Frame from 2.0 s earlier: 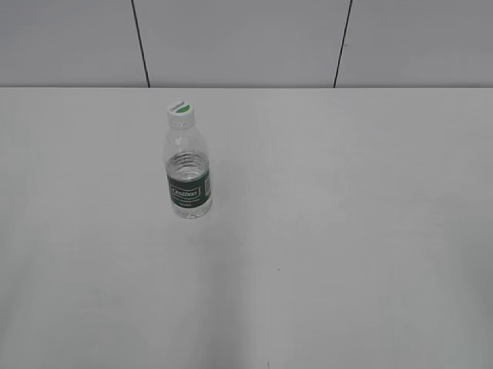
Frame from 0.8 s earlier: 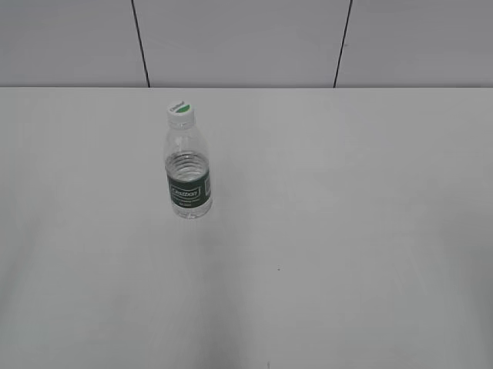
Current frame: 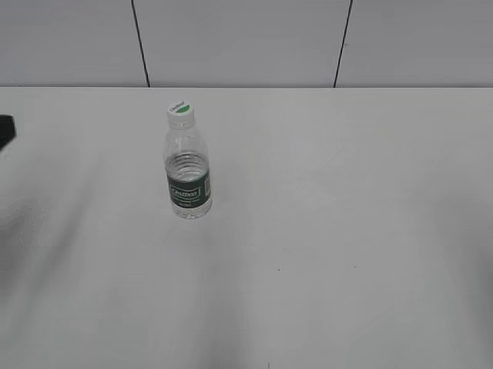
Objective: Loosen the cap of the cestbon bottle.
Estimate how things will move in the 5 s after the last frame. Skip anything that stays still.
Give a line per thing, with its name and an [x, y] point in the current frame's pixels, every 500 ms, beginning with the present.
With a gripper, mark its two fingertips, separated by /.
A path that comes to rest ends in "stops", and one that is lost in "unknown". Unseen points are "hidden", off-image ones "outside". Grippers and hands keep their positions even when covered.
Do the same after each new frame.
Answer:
clear water bottle with green label: [187, 168] [187, 168] [187, 168] [187, 168] [188, 167] [193, 166] [214, 163] [236, 161] [255, 169] [273, 183] [273, 183]
white and green bottle cap: [180, 112] [180, 112] [180, 112] [180, 112] [182, 112] [187, 111] [210, 107] [232, 104] [255, 112] [276, 127] [276, 126]
robot's left gripper: outside [92, 142]/[127, 159] [160, 188]/[186, 206] [172, 162]/[198, 178] [188, 164]/[212, 180] [196, 167]/[219, 183] [200, 170]/[219, 184] [231, 166]/[247, 182] [277, 185]/[292, 205] stops
robot's right gripper: outside outside outside outside outside outside outside outside outside [363, 81]/[399, 87] [272, 89]/[306, 91]

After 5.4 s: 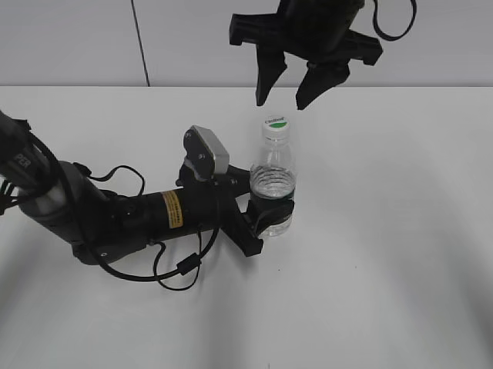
robot's right gripper: [253, 102]/[287, 105] [251, 108]/[286, 114] [252, 120]/[287, 126] [253, 125]/[287, 131] [253, 128]/[286, 133] [255, 131]/[281, 134] [258, 138]/[275, 128] [268, 143]/[269, 125] [274, 144]/[259, 126] [274, 143]/[256, 126] [274, 141]/[253, 126]

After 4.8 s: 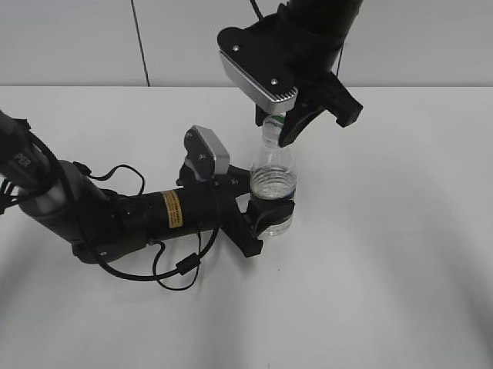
white and green bottle cap: [275, 125] [276, 119] [280, 108] [285, 97] [318, 49] [442, 66] [465, 137] [461, 183] [453, 194] [448, 199] [441, 204]
robot's right gripper: [275, 142]/[255, 125] [269, 142]/[247, 128] [281, 135]/[258, 122] [287, 113]/[265, 96] [302, 62]/[308, 43] [421, 66]/[444, 64] [452, 155]/[474, 157] [436, 197]/[457, 199] [432, 203]/[452, 203] [426, 208]/[452, 208] [418, 172]/[452, 174]

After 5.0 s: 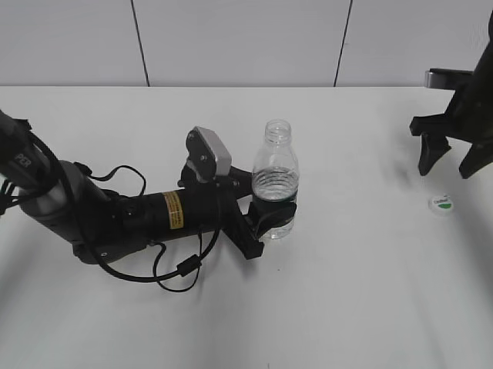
robot's left gripper: [281, 188]/[295, 207] [280, 181]/[299, 208] [285, 142]/[307, 169] [284, 74]/[310, 100] outside/[175, 3] [32, 89]/[80, 94] [10, 103]/[56, 107] outside outside stops
robot's right gripper: [418, 177]/[453, 179] [418, 156]/[452, 158] [418, 157]/[452, 159] [424, 144]/[459, 146] [423, 107]/[458, 110] [417, 103]/[452, 107] [475, 82]/outside outside outside stops

